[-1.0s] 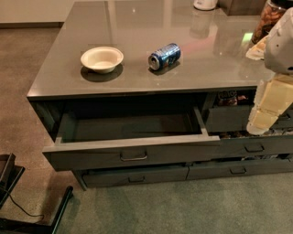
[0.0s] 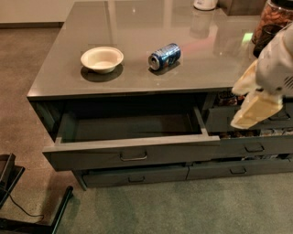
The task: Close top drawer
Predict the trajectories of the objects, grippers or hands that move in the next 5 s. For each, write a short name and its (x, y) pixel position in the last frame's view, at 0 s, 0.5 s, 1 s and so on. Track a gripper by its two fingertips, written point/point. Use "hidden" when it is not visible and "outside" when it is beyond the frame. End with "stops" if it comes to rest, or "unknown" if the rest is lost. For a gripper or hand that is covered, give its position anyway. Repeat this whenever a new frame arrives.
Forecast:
dark gray drawer with handle: (131, 138) (131, 138) (131, 138) (131, 138) (131, 138) (131, 138) (131, 138) (131, 137) (131, 137) (131, 133) (130, 129)
robot gripper: (233, 125)/(233, 91) (217, 137)/(218, 114) (201, 150)/(202, 138) (188, 160)/(188, 155) (179, 163)/(180, 158) (171, 164)/(172, 160) (167, 165)/(168, 161) (167, 163)/(168, 159) (166, 159)/(167, 155) (166, 152)/(166, 148) (165, 145)/(166, 141)

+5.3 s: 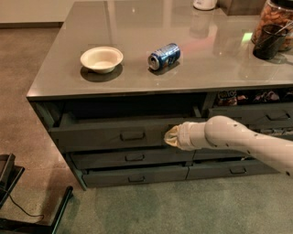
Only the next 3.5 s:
robot gripper: (165, 140)/(165, 136) (164, 139)/(164, 134) (162, 137)/(163, 133) (162, 140)/(163, 135) (163, 152)/(164, 147) (163, 156)/(164, 144) (163, 160)/(165, 140) (163, 163)/(165, 138)

